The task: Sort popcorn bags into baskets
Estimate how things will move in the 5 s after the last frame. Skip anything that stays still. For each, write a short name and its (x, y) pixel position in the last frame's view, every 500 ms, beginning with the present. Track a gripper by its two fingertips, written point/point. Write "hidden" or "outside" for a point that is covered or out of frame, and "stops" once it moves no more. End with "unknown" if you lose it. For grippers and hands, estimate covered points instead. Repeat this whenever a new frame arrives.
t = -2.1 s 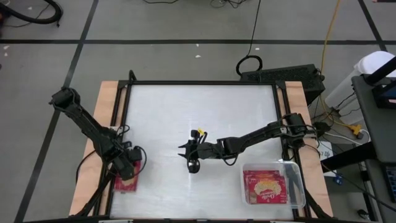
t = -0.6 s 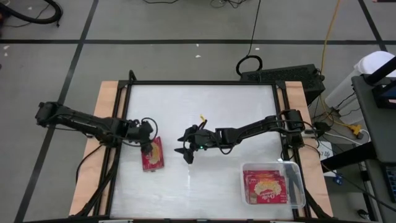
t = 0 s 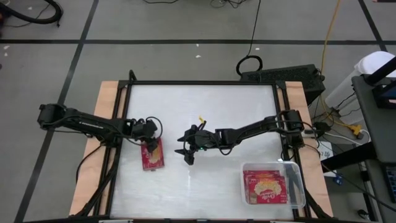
red popcorn bag: (152, 154) (153, 155) (162, 146) (167, 142) (169, 141) (173, 141) (199, 139) (238, 137) (252, 144) (257, 158) (276, 180)
robot's left gripper: (152, 135)/(156, 142) (159, 141)/(159, 141) (167, 129)/(167, 129) (170, 130)/(170, 130) (171, 129)/(171, 129) (172, 128)/(172, 130) (168, 121)/(170, 130) (168, 123)/(170, 132) (170, 126)/(173, 134) (174, 128)/(175, 137) (175, 129)/(176, 138)
robot's right gripper: (175, 150)/(177, 140) (175, 150)/(178, 141) (174, 147)/(178, 139) (171, 144)/(175, 135) (170, 145)/(171, 140) (173, 143)/(173, 143) (200, 140)/(200, 139) (238, 139)/(238, 138) (253, 143)/(253, 143) (258, 156)/(258, 156) (276, 180)/(276, 179)

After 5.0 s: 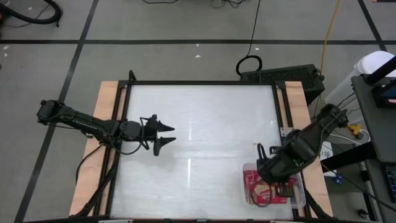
red popcorn bag: (276, 180) (272, 186) (267, 189) stops
robot's left gripper: (175, 129)/(176, 138) (175, 131)/(176, 140) (175, 131)/(176, 141) (175, 131)/(176, 141) (175, 131)/(176, 141) (175, 131)/(176, 141) (172, 131)/(173, 140) (172, 135)/(172, 135) stops
robot's right gripper: (276, 180)/(276, 179) (275, 191)/(275, 190) (274, 189)/(274, 187) (273, 188)/(271, 181) (251, 167)/(252, 158) (225, 142)/(225, 140) (217, 128)/(217, 128) (228, 130)/(228, 130) (234, 135)/(234, 135) (240, 137)/(240, 137) (244, 139)/(244, 139)

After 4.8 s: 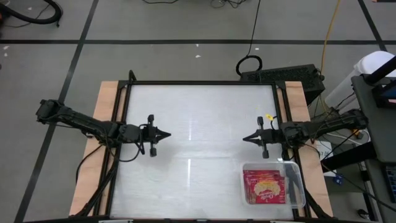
robot's left gripper: (171, 135)/(171, 135) (171, 135)/(171, 135) (171, 135)/(171, 136) (171, 137)/(171, 137) (168, 135)/(168, 135) (160, 131)/(160, 132) (159, 134)/(159, 134) stops
robot's right gripper: (243, 140)/(243, 140) (243, 140)/(243, 140) (246, 139)/(246, 139) (249, 136)/(249, 136) (247, 130)/(247, 130) stops

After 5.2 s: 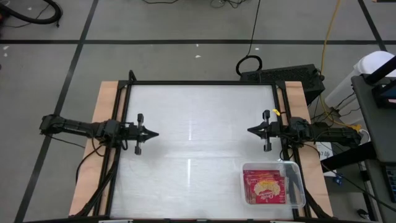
robot's left gripper: (159, 135)/(159, 135) (155, 132)/(155, 132) (155, 128)/(155, 129) stops

